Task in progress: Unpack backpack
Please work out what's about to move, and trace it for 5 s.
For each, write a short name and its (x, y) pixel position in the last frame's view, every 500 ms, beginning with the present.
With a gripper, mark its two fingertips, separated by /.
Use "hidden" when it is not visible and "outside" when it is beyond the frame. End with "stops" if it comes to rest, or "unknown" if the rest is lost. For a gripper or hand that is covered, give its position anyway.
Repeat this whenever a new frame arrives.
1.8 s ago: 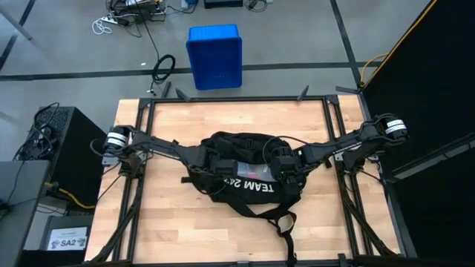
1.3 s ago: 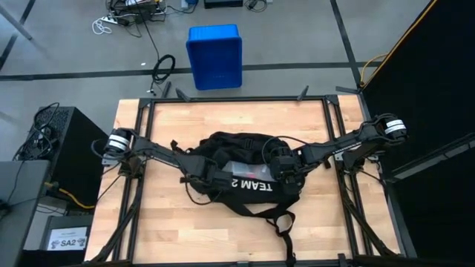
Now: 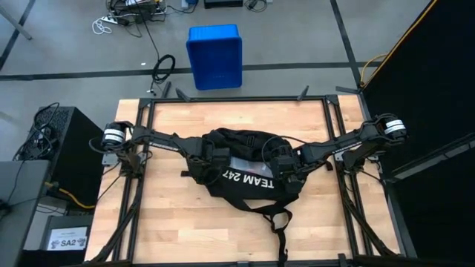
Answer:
black backpack: (248, 166) (248, 166) (249, 171) (248, 171) (247, 170) (248, 171) (253, 174) (256, 175) (253, 174) (249, 173) (253, 173)
translucent mesh pouch with orange trim: (251, 162) (251, 162) (252, 166) (251, 166) (250, 166) (251, 166) (256, 169) (258, 171) (256, 169) (252, 168) (256, 169)
robot's left gripper: (213, 147)/(210, 152) (218, 153)/(214, 158) (227, 160)/(223, 165) (231, 168)/(227, 173) (223, 157)/(220, 163) (224, 167)/(223, 169) (239, 171)/(239, 171) (234, 170)/(234, 170) (218, 175)/(218, 175) (213, 182)/(213, 182) (225, 172)/(225, 172)
robot's right gripper: (281, 177)/(279, 166) (279, 177)/(277, 166) (276, 177)/(274, 167) (272, 176)/(271, 165) (272, 176)/(271, 166) (271, 176)/(269, 166) (266, 177)/(264, 168) (274, 177)/(272, 167) (293, 177)/(293, 168) (282, 166)/(283, 156) (272, 169)/(272, 158)

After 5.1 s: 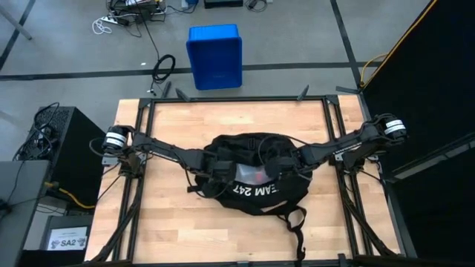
black backpack: (254, 173) (255, 174) (256, 175) (258, 177) (258, 176) (258, 176) (261, 177) (265, 178) stops
translucent mesh pouch with orange trim: (257, 170) (258, 172) (259, 174) (260, 175) (260, 175) (261, 175) (264, 176) (268, 177) stops
robot's left gripper: (226, 173)/(226, 173) (233, 169)/(233, 169) (238, 164)/(238, 164) (239, 163)/(239, 163) (238, 162)/(235, 168) (237, 158)/(234, 166) (242, 169)/(237, 176) (243, 174)/(242, 174) (243, 172)/(243, 172) (239, 173)/(239, 173) (229, 166)/(227, 168)
robot's right gripper: (269, 172)/(268, 160) (259, 190)/(256, 178) (259, 207)/(254, 195) (260, 207)/(256, 197) (259, 201)/(256, 190) (259, 200)/(255, 189) stops

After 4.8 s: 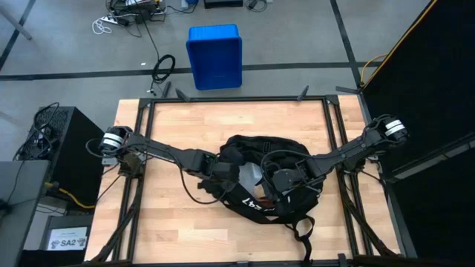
black backpack: (266, 179) (266, 179) (266, 179) (266, 179) (266, 179) (272, 179) (277, 180) stops
translucent mesh pouch with orange trim: (268, 178) (268, 178) (268, 178) (269, 178) (269, 178) (276, 179) (281, 180) (284, 181) (284, 182) (279, 178) (265, 161)
robot's left gripper: (233, 169)/(232, 171) (236, 166)/(231, 169) (238, 164)/(230, 170) (243, 168)/(235, 173) (250, 171)/(242, 175) (257, 169)/(252, 173) (262, 167)/(262, 167) (264, 168)/(264, 168) (269, 169)/(269, 169) (267, 165)/(267, 165) (254, 145)/(254, 145)
robot's right gripper: (259, 197)/(256, 186) (259, 197)/(255, 186) (259, 197)/(255, 186) (259, 197)/(256, 186) (258, 196)/(254, 184) (257, 196)/(253, 185) (257, 192)/(253, 180) (260, 179)/(260, 169) (254, 182)/(253, 172) (250, 173)/(249, 170) (238, 151)/(238, 147)

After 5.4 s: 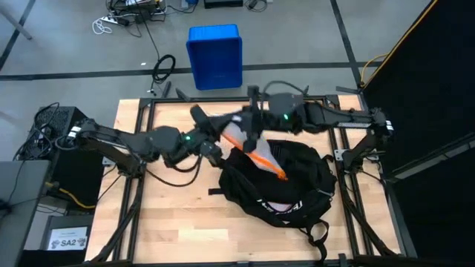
translucent mesh pouch with orange trim: (251, 141) (219, 131) (201, 149) (196, 169) (195, 175) stops
robot's left gripper: (233, 115)/(233, 115) (205, 100)/(205, 100) (200, 143)/(200, 144) (197, 184)/(197, 184) (190, 183)/(191, 186) (191, 169)/(194, 180) (203, 173)/(206, 187) (224, 174)/(226, 187) (232, 174)/(233, 187) (243, 175)/(241, 188) (261, 172)/(259, 184)
robot's right gripper: (223, 118)/(223, 117) (189, 113)/(189, 113) (184, 157)/(184, 157) (190, 194)/(189, 192) (199, 200)/(191, 188) (207, 193)/(197, 178) (234, 198)/(224, 185) (246, 188)/(239, 176) (250, 163)/(246, 149) (265, 172)/(264, 155) (271, 194)/(270, 178)

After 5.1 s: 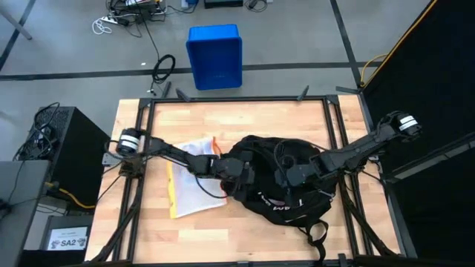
black backpack: (280, 180) (276, 174) (273, 174) (271, 175) (268, 173) (263, 175) stops
translucent mesh pouch with orange trim: (194, 177) (194, 177) (190, 178) (186, 178) stops
robot's left gripper: (262, 173)/(260, 185) (252, 187)/(249, 196) (242, 192)/(240, 196) (248, 186)/(247, 189) (245, 166)/(244, 169) (257, 162)/(256, 165) (256, 162)/(255, 169) (256, 134)/(257, 142) (253, 126)/(255, 133) (247, 115)/(250, 122) (255, 121)/(258, 130)
robot's right gripper: (272, 196)/(270, 180) (269, 169)/(271, 155) (263, 138)/(269, 125) (264, 163)/(264, 147) (269, 181)/(270, 167) (264, 188)/(264, 174) (264, 189)/(264, 175) (265, 195)/(263, 181) (270, 199)/(267, 189) (279, 205)/(277, 196) (284, 205)/(283, 197)

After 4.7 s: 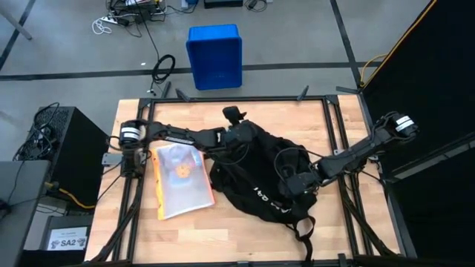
robot's left gripper: (246, 111)/(249, 118) (254, 120)/(256, 128) (244, 121)/(244, 130) (242, 168)/(240, 173) (248, 177)/(246, 181) (258, 166)/(256, 171) (246, 176)/(244, 180) (232, 180)/(232, 181) (253, 168)/(253, 168) (271, 177)/(271, 177) (271, 176)/(271, 176)
robot's right gripper: (282, 209)/(280, 200) (288, 204)/(287, 197) (296, 201)/(296, 196) (302, 162)/(304, 158) (261, 133)/(262, 129) (271, 167)/(271, 163) (284, 179)/(284, 176) (300, 185)/(301, 182) (300, 186)/(300, 183) (288, 183)/(288, 180) (286, 186)/(287, 183)

